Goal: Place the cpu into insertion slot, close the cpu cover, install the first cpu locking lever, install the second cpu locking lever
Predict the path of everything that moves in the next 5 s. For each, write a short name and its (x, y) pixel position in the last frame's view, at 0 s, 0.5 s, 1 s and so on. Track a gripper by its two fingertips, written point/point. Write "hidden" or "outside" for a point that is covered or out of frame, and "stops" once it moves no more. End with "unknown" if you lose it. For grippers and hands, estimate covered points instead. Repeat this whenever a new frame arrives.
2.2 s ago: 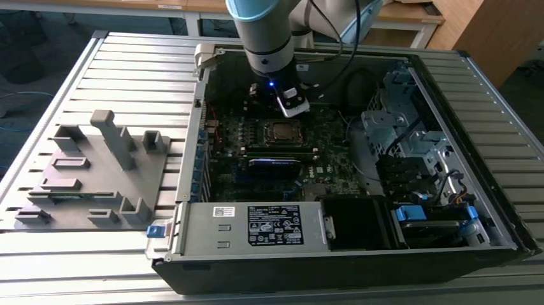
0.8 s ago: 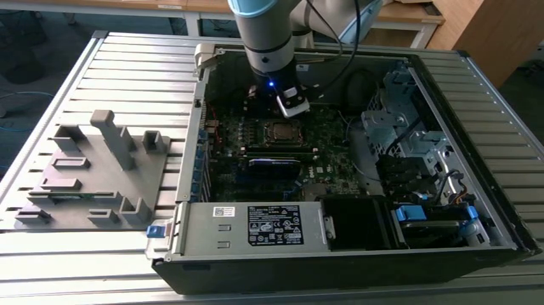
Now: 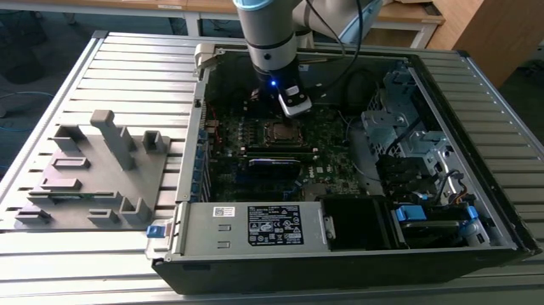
gripper: (287, 122)/(287, 122) (290, 125)/(290, 125) (290, 126)/(290, 126) (287, 127)/(287, 127) (281, 128)/(281, 128) (281, 128)/(281, 128) (281, 126)/(281, 126) (282, 124)/(282, 124) (280, 124)/(280, 124) (276, 125)/(275, 125) (276, 125)/(276, 125)

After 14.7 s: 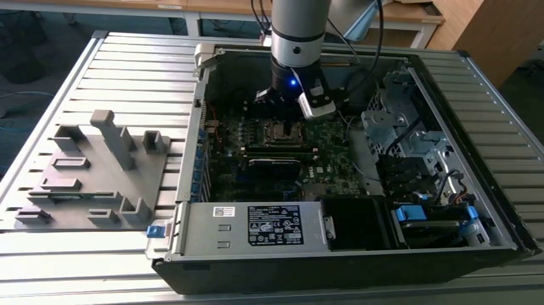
metal cpu locking lever: (297, 136) (297, 136) (297, 136) (295, 136) (294, 137) (292, 138) (290, 139) (289, 140) stops
gripper: (288, 131)/(288, 131) (288, 131)/(288, 131) (288, 129)/(288, 129) (288, 131)/(288, 131) (289, 134)/(289, 134) (285, 135)/(285, 135) (282, 136)/(282, 136) (280, 137)/(280, 137) (279, 139)/(279, 139) (277, 139)/(277, 139) (275, 141)/(275, 141)

